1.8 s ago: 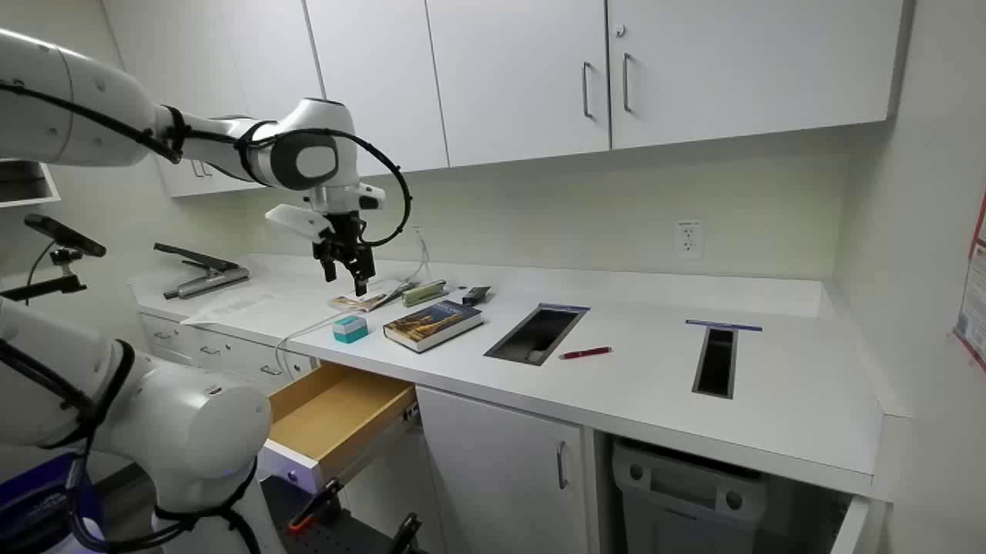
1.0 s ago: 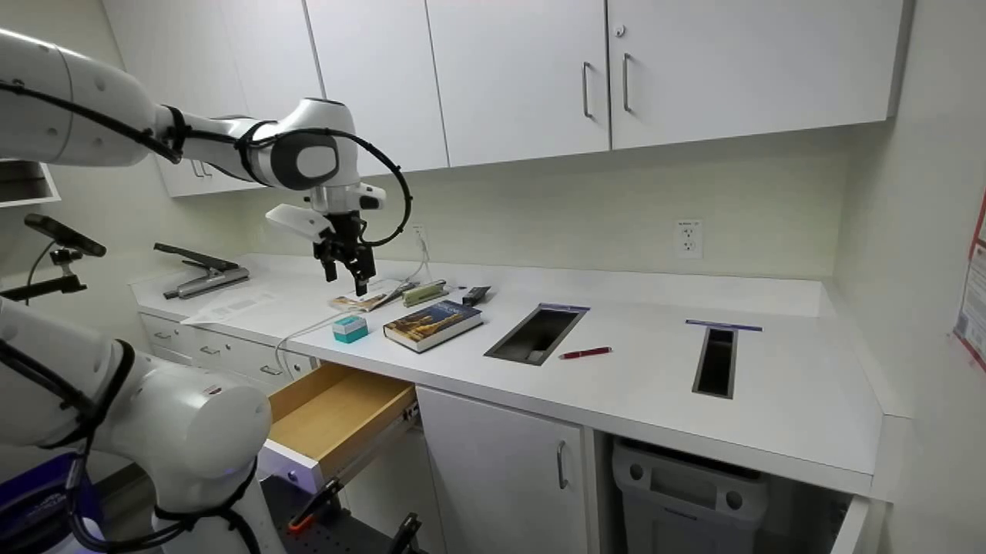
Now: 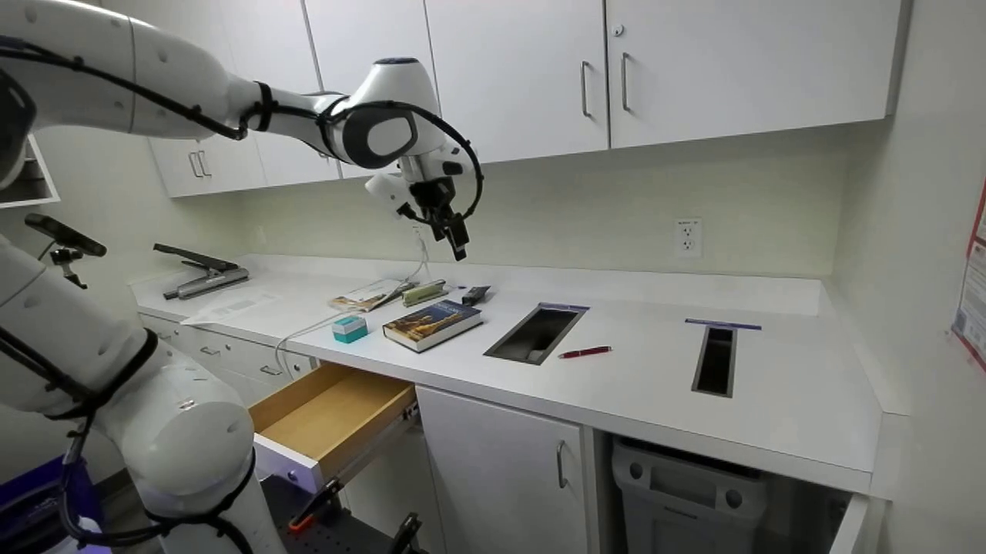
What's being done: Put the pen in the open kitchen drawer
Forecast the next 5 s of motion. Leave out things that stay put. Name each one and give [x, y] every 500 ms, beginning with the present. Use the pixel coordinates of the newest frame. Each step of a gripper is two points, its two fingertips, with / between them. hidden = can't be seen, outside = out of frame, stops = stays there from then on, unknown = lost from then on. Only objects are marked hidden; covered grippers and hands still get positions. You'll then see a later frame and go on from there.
red pen: [585, 352] [585, 352] [585, 352] [585, 352] [585, 352] [585, 352] [585, 352] [585, 352] [585, 352] [585, 350] [572, 334]
gripper: [461, 258]/[441, 240] [461, 256]/[441, 238] [521, 264]/[507, 247] [571, 295]/[556, 279] [583, 317]/[568, 300] [583, 322]/[569, 304] [589, 334]/[575, 316] [589, 345]/[577, 328] [589, 354]/[578, 339] [589, 353]/[586, 348] [588, 347]/[586, 344]

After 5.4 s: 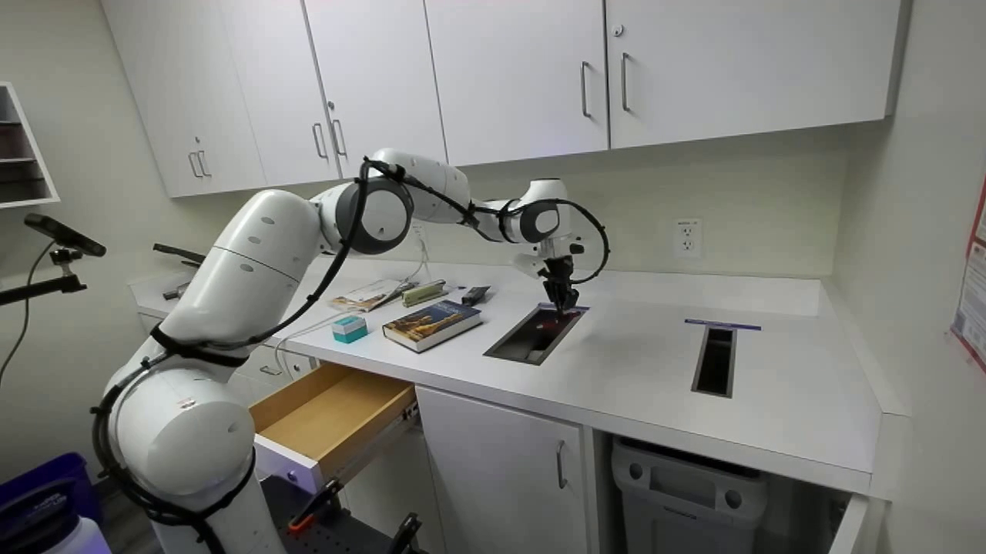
red pen: [558, 319] [500, 323] [460, 320] [429, 312] [398, 305] [369, 320] [342, 342] [316, 365] [325, 388] [333, 411] [336, 419]
gripper: [566, 322]/[563, 320] [506, 320]/[502, 319] [466, 333]/[462, 333] [465, 323]/[461, 323] [413, 298]/[409, 299] [353, 322]/[349, 323] [346, 333]/[341, 333] [313, 366]/[308, 367] [321, 402]/[317, 404] [337, 415]/[332, 417] [327, 402]/[307, 413]

